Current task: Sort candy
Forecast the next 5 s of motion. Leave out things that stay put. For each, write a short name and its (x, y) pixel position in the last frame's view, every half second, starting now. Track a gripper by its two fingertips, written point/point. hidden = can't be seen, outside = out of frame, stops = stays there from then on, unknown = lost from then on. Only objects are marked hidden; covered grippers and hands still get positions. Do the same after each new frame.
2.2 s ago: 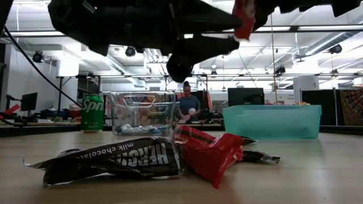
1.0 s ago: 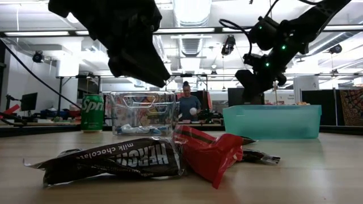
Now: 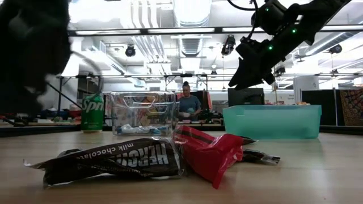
white and blue candy bar: hidden hidden hidden (161, 10) (178, 3) (178, 6) (180, 11) (173, 22) (165, 47) (155, 77) (152, 119)
robot's left gripper: outside outside (18, 125)/(19, 125) outside outside outside outside (173, 7)/(174, 4) (145, 18)/(148, 8) (115, 38)/(118, 28) (86, 76)/(88, 63)
robot's right gripper: (230, 85)/(235, 88) (229, 84)/(234, 87) (229, 82)/(232, 86) (239, 29)/(230, 43) outside/(217, 12) outside/(184, 17) (180, 0)/(178, 4) (174, 22)/(174, 23) (166, 53)/(166, 53) (158, 73)/(158, 73) (151, 91)/(155, 91)

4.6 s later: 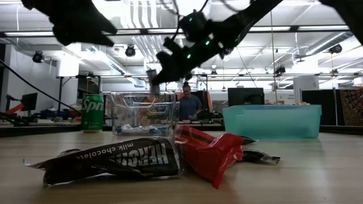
white and blue candy bar: (153, 83) (152, 128) stops
red candy packet: hidden hidden hidden hidden hidden hidden (120, 29) (176, 7) (187, 7) (207, 38) (228, 70)
robot's left gripper: (111, 45)/(114, 34) (74, 87)/(77, 74) outside outside outside outside outside outside outside outside (168, 1)/outside
robot's right gripper: (155, 81)/(155, 81) (154, 87)/(158, 88) (176, 64)/(177, 68) (200, 40)/(197, 48) (205, 40)/(202, 50) (229, 26)/(222, 39) (232, 13)/(223, 26) (203, 4)/(198, 17) outside/(185, 9) (188, 11)/(188, 11) (234, 75)/(234, 75)

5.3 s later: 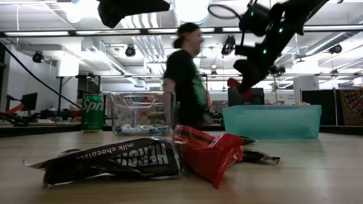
brown Hershey's zero sugar bar: (233, 142) (233, 142) (233, 142) (233, 142) hidden hidden hidden hidden (192, 39) (193, 36) (184, 31)
robot's left gripper: (167, 7)/outside (163, 21)/(167, 10) (180, 48)/(188, 36) (191, 67)/(201, 56) (180, 12)/outside outside (147, 10)/outside (162, 21)/(166, 6) (177, 7)/outside (184, 13)/(184, 11) (174, 9)/(174, 9)
robot's right gripper: (241, 91)/(242, 91) (237, 93)/(242, 93) (250, 52)/(251, 62) (294, 68)/(282, 74) (256, 109)/(247, 105) (241, 143)/(233, 136) (237, 148)/(237, 147) (216, 92)/(215, 92) (193, 35)/(193, 36) (193, 32)/(193, 33) (196, 22)/(187, 44)

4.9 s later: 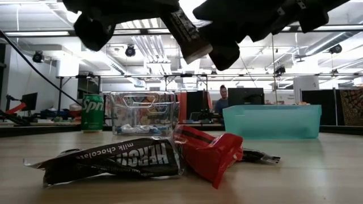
robot's left gripper: (175, 8)/(175, 8) (177, 13)/(177, 13) (169, 0)/outside outside (124, 2)/outside (119, 9)/(119, 6) outside outside outside outside outside
robot's right gripper: (196, 18)/(187, 38) (193, 28)/(186, 44) (197, 43)/(196, 44) (251, 79)/(251, 79) (259, 104)/(260, 104) (258, 76)/(258, 86) (294, 42)/(286, 62) (289, 47)/(281, 65) stops

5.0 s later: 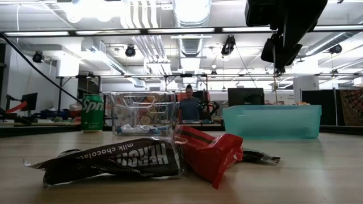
white and blue candy bar: hidden hidden hidden hidden (29, 80) (123, 52) (145, 82) (146, 99) (157, 125) stops
robot's left gripper: outside outside outside outside (53, 70)/(53, 70) (142, 37)/(143, 37) (147, 81)/(147, 81) (145, 93)/(147, 95) (146, 89)/(150, 93) (164, 65)/(167, 68) (145, 23)/(143, 19)
robot's right gripper: (289, 48)/(281, 65) (290, 49)/(282, 66) (290, 49)/(281, 66) (291, 66)/(281, 78) (305, 72)/(290, 86) (265, 39)/(253, 56) (271, 45)/(260, 63) (357, 63)/(346, 86) outside outside outside

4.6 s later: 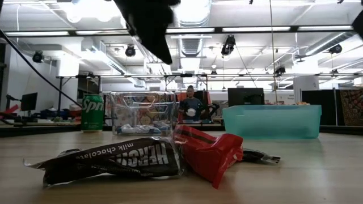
dark brown candy bar: hidden hidden hidden hidden (307, 114) (313, 135) stops
robot's left gripper: (164, 60)/(167, 62) (143, 10)/(141, 5) (143, 0)/outside (142, 7)/(143, 2) (150, 24)/(152, 22) (154, 35)/(158, 34) (157, 38)/(162, 38) (161, 38)/(167, 36) (162, 36)/(169, 34) (163, 33)/(170, 32) (165, 36)/(171, 37)
robot's right gripper: outside outside outside outside (291, 86)/(291, 86) (271, 96)/(271, 96) (266, 96)/(267, 96) (263, 89)/(266, 93) (351, 84)/(342, 93) outside (321, 124)/(326, 128)

